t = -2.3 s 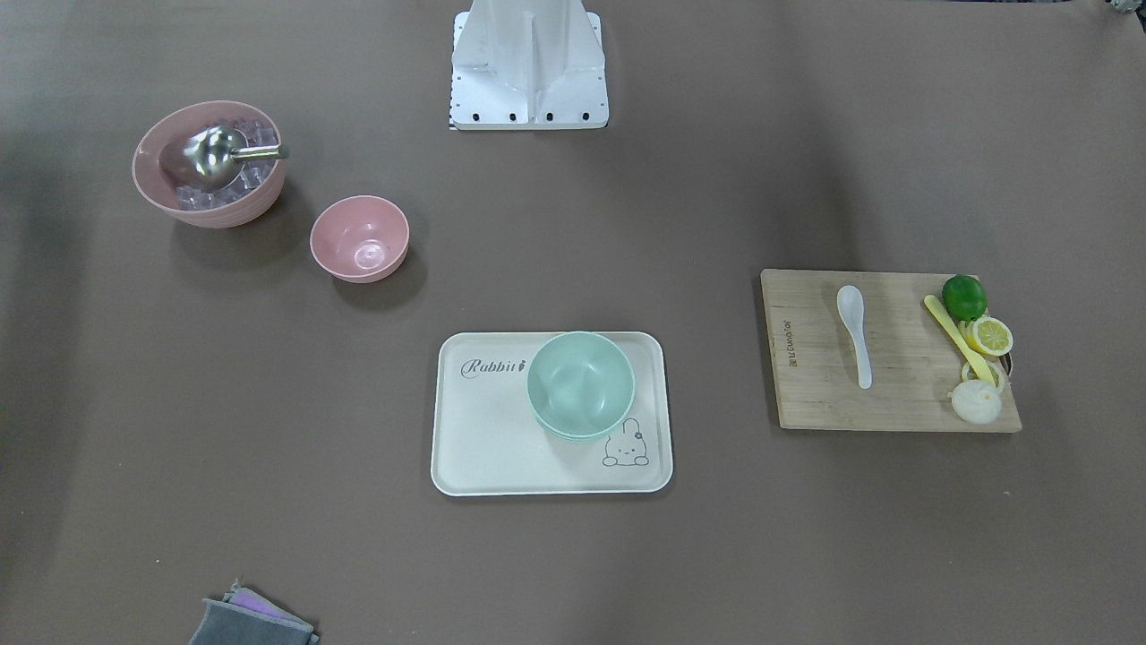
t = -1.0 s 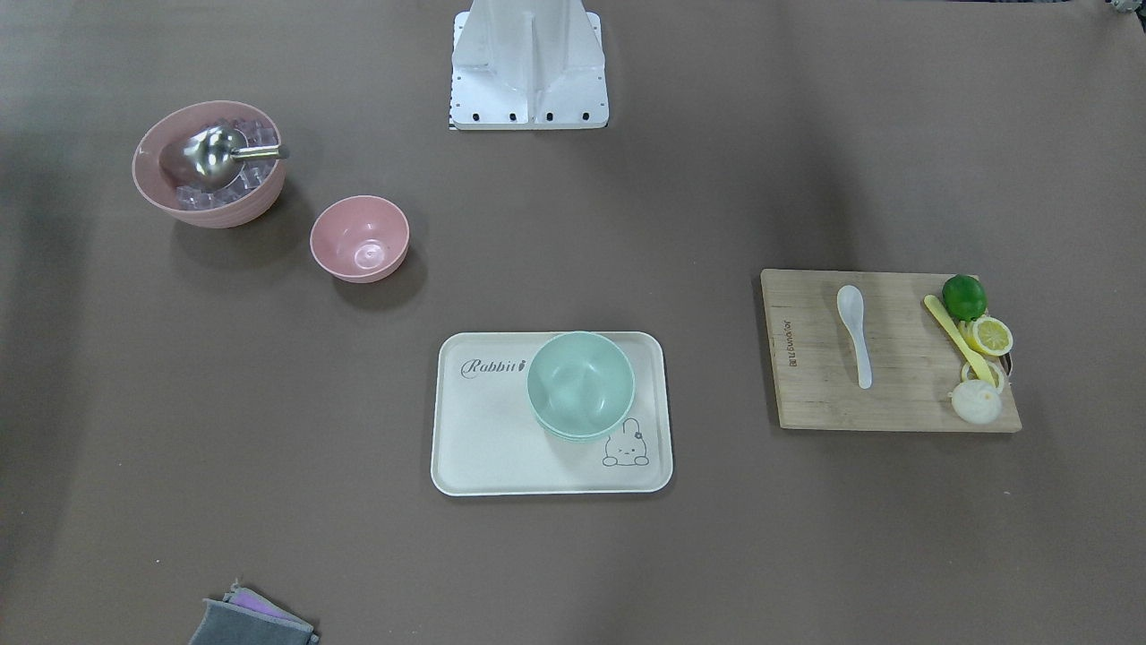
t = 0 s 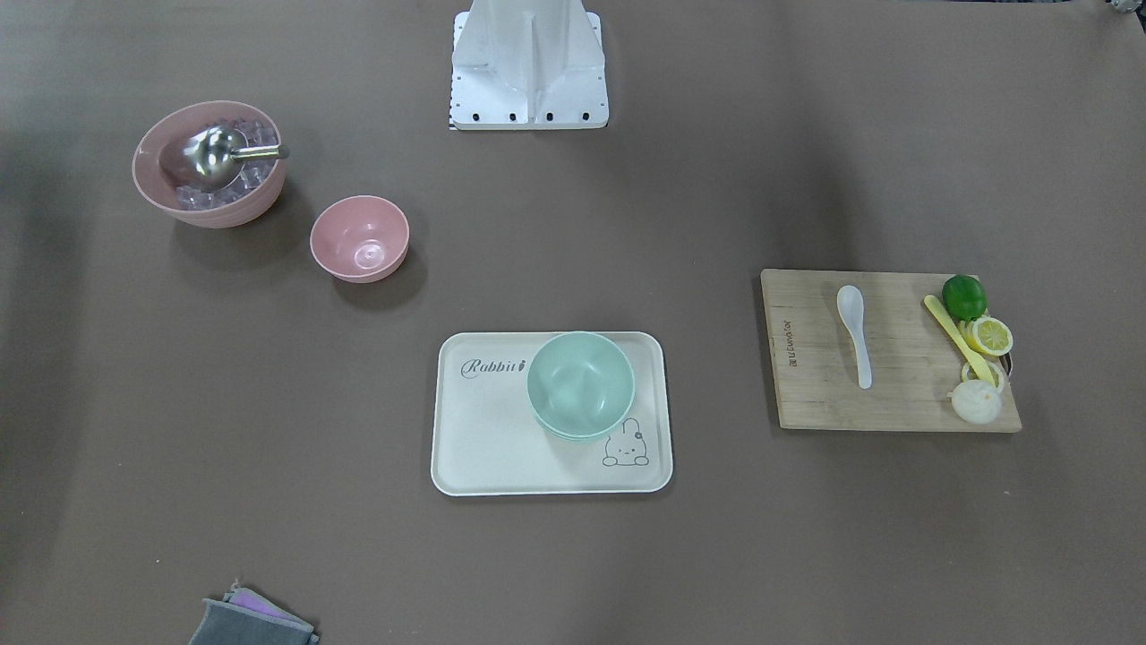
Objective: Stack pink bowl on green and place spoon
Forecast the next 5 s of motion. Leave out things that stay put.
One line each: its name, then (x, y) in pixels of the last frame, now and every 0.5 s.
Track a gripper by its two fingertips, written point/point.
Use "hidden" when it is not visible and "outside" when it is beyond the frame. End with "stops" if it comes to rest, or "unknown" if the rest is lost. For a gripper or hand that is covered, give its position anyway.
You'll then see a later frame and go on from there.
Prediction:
robot's left gripper: outside outside outside outside outside outside/(1140, 267) outside/(1076, 288) (1085, 322)/(1014, 304) (1062, 348)/(993, 334) (1053, 352)/(985, 339) (1049, 356)/(980, 343)
robot's right gripper: outside outside outside outside outside outside (19, 319)/outside (206, 300)/(139, 338) (345, 262)/(293, 301) (358, 257)/(312, 290) (349, 268)/(333, 279)

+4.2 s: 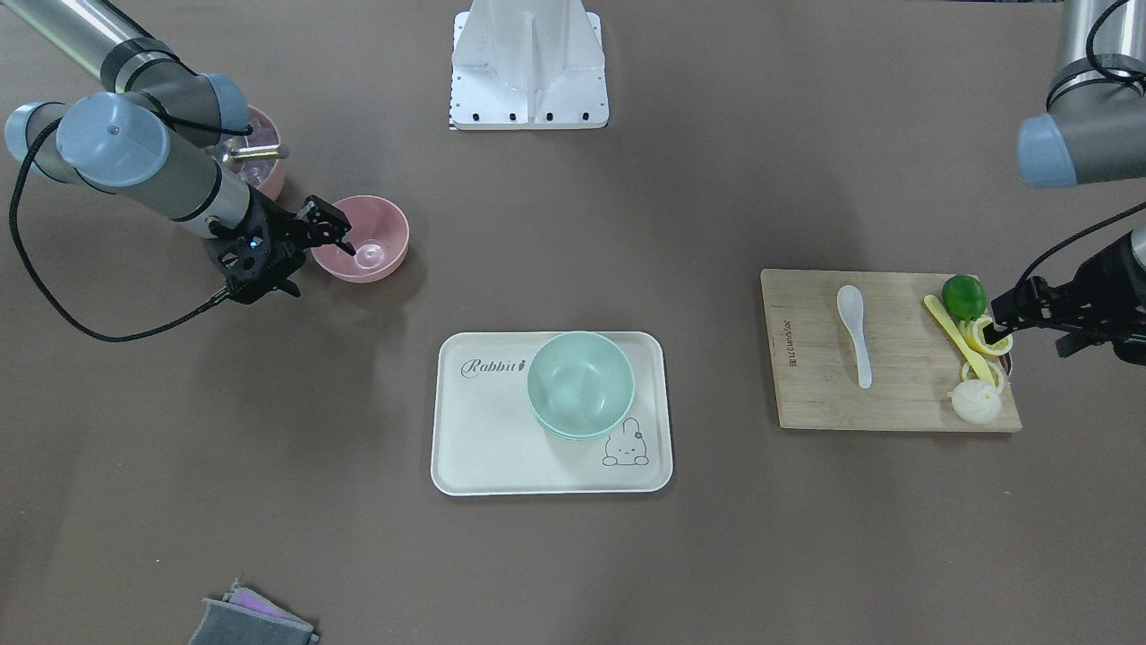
small pink bowl: (360, 238) (365, 240) (370, 242) (375, 256) (378, 270) (383, 278) (388, 286) stops
robot's left gripper: (1056, 351)/(988, 339) (1051, 353)/(982, 340) (1045, 359)/(977, 347) (983, 374)/(915, 366) (924, 381)/(857, 378) (924, 369)/(863, 367) (905, 362)/(855, 361) (883, 356)/(842, 355) (880, 354)/(844, 353) (874, 353)/(843, 352) (864, 352)/(846, 352)
robot's right gripper: (358, 255)/(308, 292) (355, 262)/(320, 287) (344, 269)/(341, 271) (343, 280)/(341, 281) (340, 293)/(338, 294) (343, 304)/(340, 305) (345, 308)/(343, 309) stops

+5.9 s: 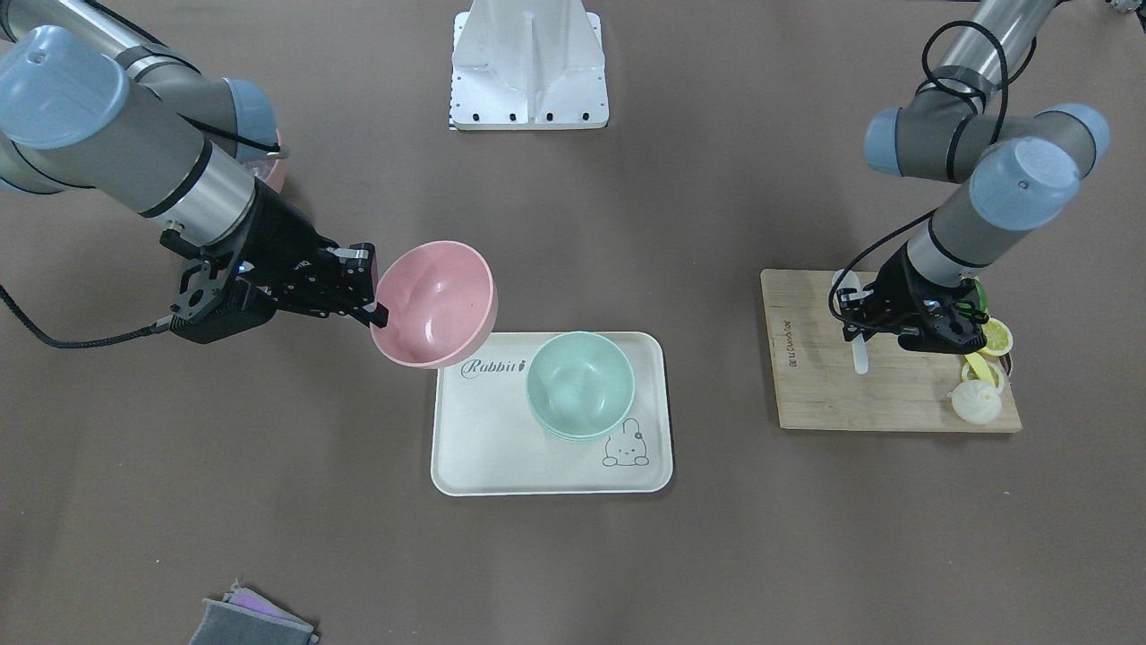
small pink bowl: (433, 305) (491, 327) (548, 350) (580, 363) (586, 367) (587, 370) (585, 375) stops
white spoon: (854, 319) (857, 317) (860, 315) (862, 314) (863, 316) (863, 317) (845, 324) (810, 336) (708, 365) (620, 376) (581, 375)
robot's left gripper: (858, 338)/(847, 337) (863, 334)/(852, 333) (867, 334)/(857, 333) (868, 335)/(858, 334) (869, 336)/(859, 336) (870, 338)/(859, 337) (867, 340)/(857, 339) (822, 355)/(811, 354) (715, 379)/(703, 378) (617, 411)/(606, 409) (587, 394)/(575, 392)
robot's right gripper: (384, 323)/(382, 324) (457, 366)/(454, 367) (517, 380)/(514, 380) (535, 375)/(532, 375) (541, 379)/(538, 380) (541, 380)/(537, 381) (555, 376)/(515, 381) (539, 372)/(470, 379) (428, 357)/(363, 368) (348, 365)/(284, 376) (323, 370)/(261, 379)

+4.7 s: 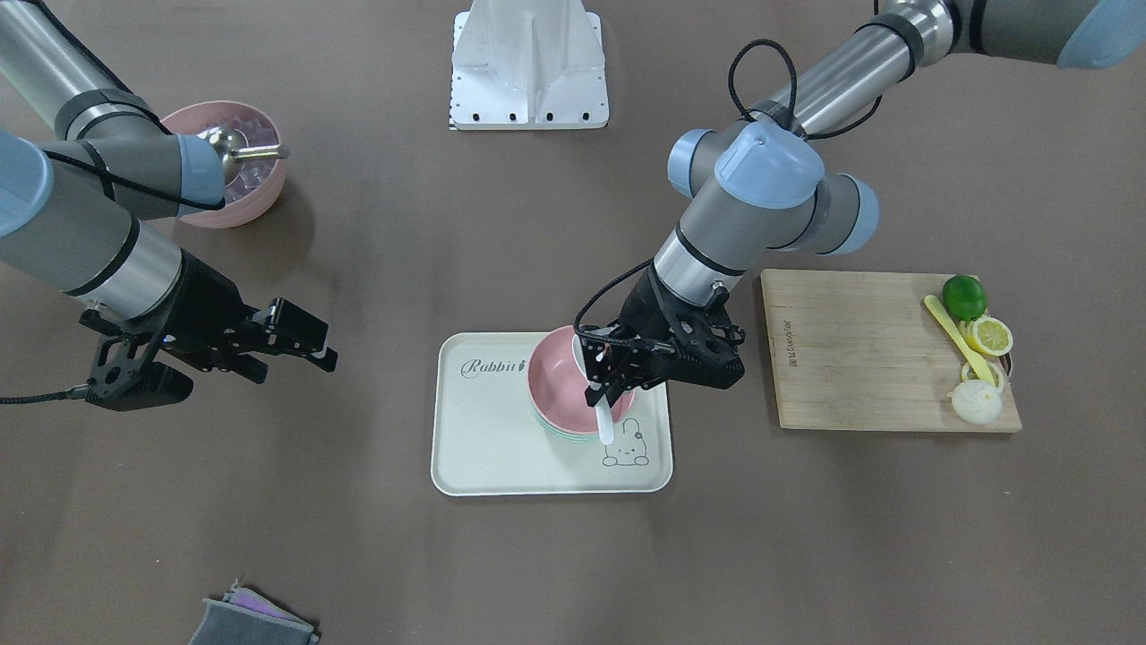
white spoon: (595, 378) (575, 373) (587, 396) (595, 408) stops
robot's left gripper: (602, 404)/(591, 402) (582, 393)/(570, 391) (594, 402)/(570, 398) (638, 395)/(589, 386) (835, 379)/(765, 366) (1059, 344)/(974, 333) outside/(1101, 294) outside outside outside outside
robot's right gripper: (334, 367)/(271, 377) (322, 370)/(259, 379) (320, 370)/(258, 378) (290, 375)/(228, 382) (146, 405)/(72, 410) outside outside outside outside stops

